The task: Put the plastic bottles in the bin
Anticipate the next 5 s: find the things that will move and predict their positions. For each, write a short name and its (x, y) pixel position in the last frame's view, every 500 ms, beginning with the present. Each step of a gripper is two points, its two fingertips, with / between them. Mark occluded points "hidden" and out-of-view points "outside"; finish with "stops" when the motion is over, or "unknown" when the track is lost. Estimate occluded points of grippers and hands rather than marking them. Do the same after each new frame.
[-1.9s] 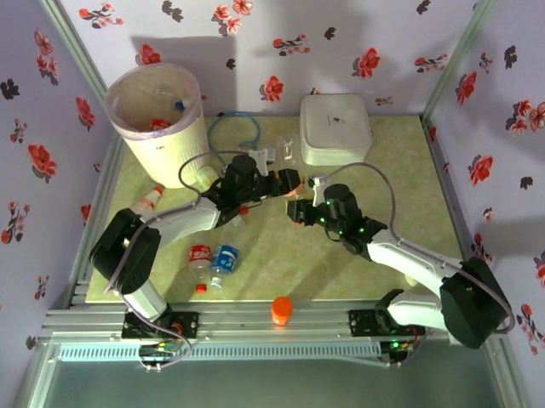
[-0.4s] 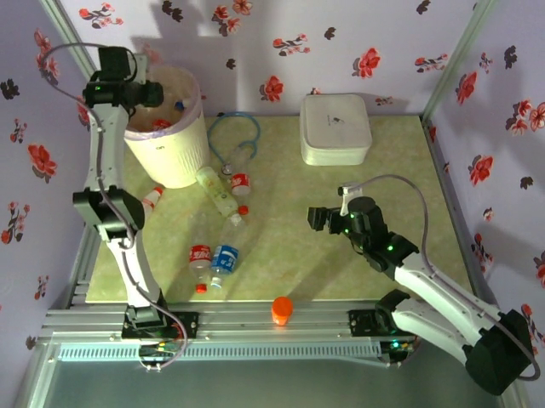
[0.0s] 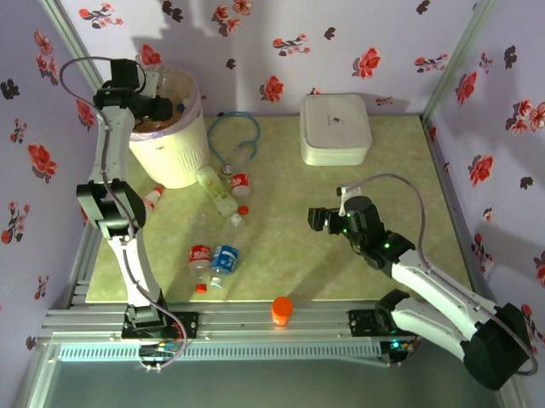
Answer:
clear bottle with orange label: (164, 95) (174, 95) (175, 97) (175, 100) (175, 101) (175, 103) (175, 103) (175, 103) (175, 103) hidden (175, 103)
clear bottle with red label: (241, 178) (241, 178) (241, 178) (241, 178) (241, 178) (241, 178) (243, 178) (245, 175) (258, 161) (177, 66) (153, 80)
robot's left gripper: (156, 112)/(168, 112) (166, 110)/(182, 111) (151, 108)/(181, 111) (115, 82)/(157, 87) (224, 142)/(249, 148) (235, 170)/(259, 169) (231, 178)/(255, 176) (237, 175)/(253, 174) (252, 156)/(266, 158) (163, 70)/(183, 74) (140, 81)/(157, 85)
robot's right gripper: (314, 209)/(343, 206) (295, 214)/(322, 215) (267, 207)/(289, 210) (269, 206)/(293, 208) (306, 191)/(331, 197) (325, 199)/(351, 207) (329, 201)/(355, 208) (329, 204)/(355, 212) (334, 203)/(360, 212) stops

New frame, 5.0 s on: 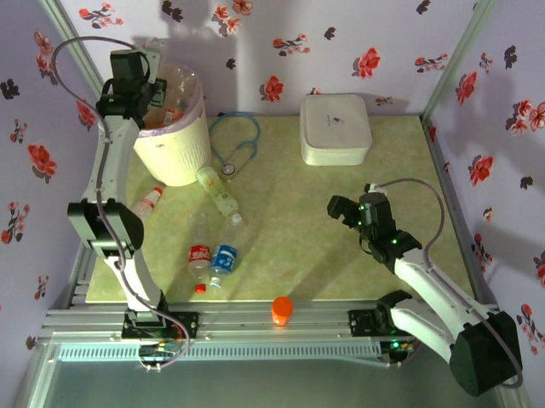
clear bottle with orange label: (175, 103) (176, 104) (178, 105) (180, 105) (180, 105) (180, 105) (180, 105) (180, 105) hidden (182, 105) (186, 105)
clear bottle with red label: (153, 80) (147, 99) (144, 107) (144, 107) (144, 107) (144, 107) (144, 107) (144, 107) hidden (146, 109) (147, 109)
clear bottle with blue label: (227, 251) (227, 251) (227, 251) (227, 251) (227, 251) (229, 254) (235, 227) (215, 140) (175, 77) (166, 88) (154, 111)
robot's left gripper: (140, 81)/(157, 84) (130, 86)/(163, 90) (141, 94)/(164, 91) (187, 155)/(215, 158) (218, 228)/(247, 233) (221, 248)/(248, 252) (230, 242)/(248, 245) (205, 122)/(222, 123) (151, 62)/(167, 61) (149, 77)/(165, 76) (147, 96)/(177, 97)

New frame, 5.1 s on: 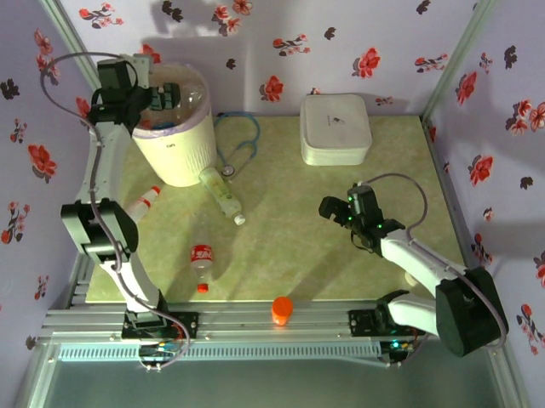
clear bottle with orange label: (186, 105) (186, 105) (186, 105) (186, 105) (186, 105) (186, 105) (188, 108) (188, 112) stops
clear cola bottle with red cap: (202, 251) (202, 251) (202, 251) (203, 240) (195, 172) (153, 63) (164, 85) (165, 106) (164, 112) (169, 118) (169, 119)
robot's left gripper: (143, 88)/(174, 89) (121, 111)/(157, 105) (178, 216)/(209, 210) (193, 251)/(212, 244) (194, 163)/(207, 160) (145, 65)/(160, 61) (151, 92)/(169, 89) (141, 89)/(173, 84) (138, 68)/(162, 64) (156, 107)/(170, 104) (130, 62)/(162, 59)
robot's right gripper: (327, 204)/(352, 215) (325, 206)/(349, 216) (319, 205)/(344, 215) (320, 205)/(344, 216) (315, 195)/(339, 206) (317, 194)/(341, 205) (321, 201)/(346, 212) (321, 204)/(345, 215) stops

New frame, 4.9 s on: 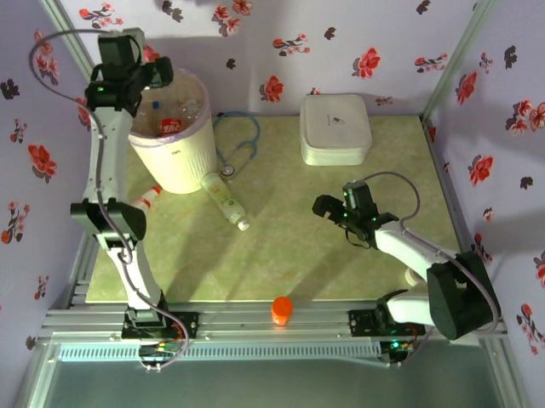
bottle with pale green label: (225, 201) (225, 201) (225, 201) (225, 201) (231, 197) (239, 192) (247, 182) (253, 167) (260, 167) (264, 169) (265, 172)
robot's left gripper: (137, 70)/(164, 66) (147, 139)/(181, 136) (198, 217)/(219, 200) (216, 212)/(231, 196) (215, 205)/(226, 196) (233, 193)/(247, 195) (239, 181)/(251, 183) (252, 167)/(260, 166) (261, 163)/(270, 164) (250, 141)/(270, 142) (260, 148)/(276, 148)
robot's right gripper: (319, 205)/(343, 217) (318, 202)/(341, 213) (317, 197)/(341, 208) (319, 199)/(343, 211) (314, 197)/(339, 208) (278, 166)/(297, 165) (259, 170)/(277, 166) (262, 195)/(271, 186) (259, 191)/(263, 185) (262, 198)/(267, 191) (265, 201)/(271, 193)

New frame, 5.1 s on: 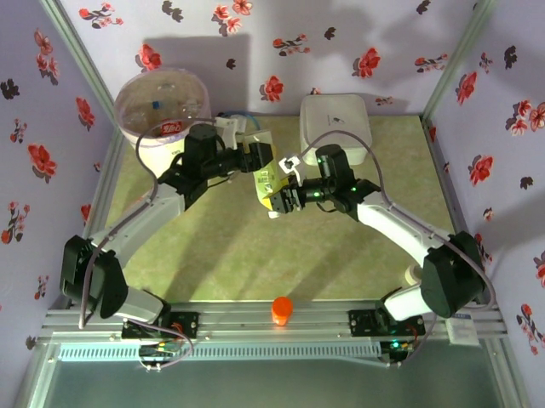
clear bottle with orange label: (187, 116) hidden (187, 116) (188, 116) (189, 116) (189, 116) (187, 117) (180, 122) stops
clear cola bottle with red cap: (169, 119) hidden (169, 119) (172, 120) (175, 121) (175, 121) (174, 123) (167, 128) (162, 131) stops
bottle with pale green label: (265, 173) (244, 137) (168, 62) (147, 84) (154, 106) (156, 105) (159, 107) (159, 116) (157, 119) stops
white bin with liner: (168, 130) (168, 130) (168, 130) (168, 131) (169, 132) (169, 132) (167, 133) (159, 137) stops
robot's left gripper: (261, 149)/(274, 149) (238, 114)/(248, 113) (149, 42)/(167, 41) (110, 54)/(128, 50) (139, 89)/(156, 88) (139, 83)/(172, 82) (124, 30)/(148, 27) (157, 85)/(165, 84) (167, 89)/(185, 86) (147, 83)/(179, 82) (70, 173)/(103, 151)
robot's right gripper: (265, 201)/(271, 192) (273, 188)/(291, 171) (296, 189)/(321, 177) (299, 191)/(324, 181) (300, 193)/(326, 183) (300, 194)/(326, 185) stops

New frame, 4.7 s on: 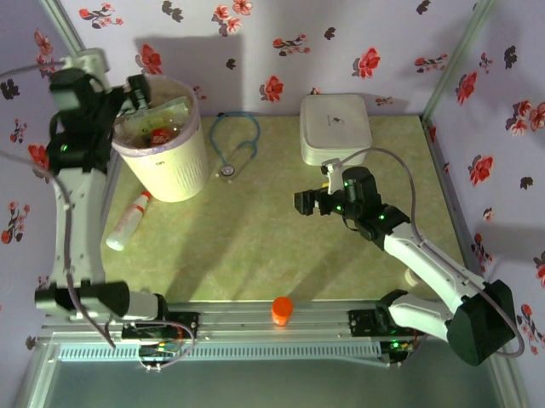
white bottle with red cap: (128, 221) (128, 221) (128, 221) (127, 221) (125, 220) (111, 210) (99, 159) (127, 110) (158, 111) (156, 113) (150, 114)
robot's left gripper: (99, 85)/(138, 78) (70, 208)/(98, 180) (107, 233)/(128, 208) (112, 233)/(134, 212) (114, 232)/(134, 216) (105, 217)/(118, 207) (79, 168)/(93, 158) (115, 96)/(133, 95) (128, 89)/(150, 97) (131, 79)/(162, 91) (142, 102)/(167, 112)
robot's right gripper: (297, 194)/(323, 187) (298, 194)/(324, 187) (304, 192)/(331, 186) (313, 194)/(339, 190) (312, 194)/(339, 190) (311, 194)/(337, 191) (310, 193)/(335, 190) stops

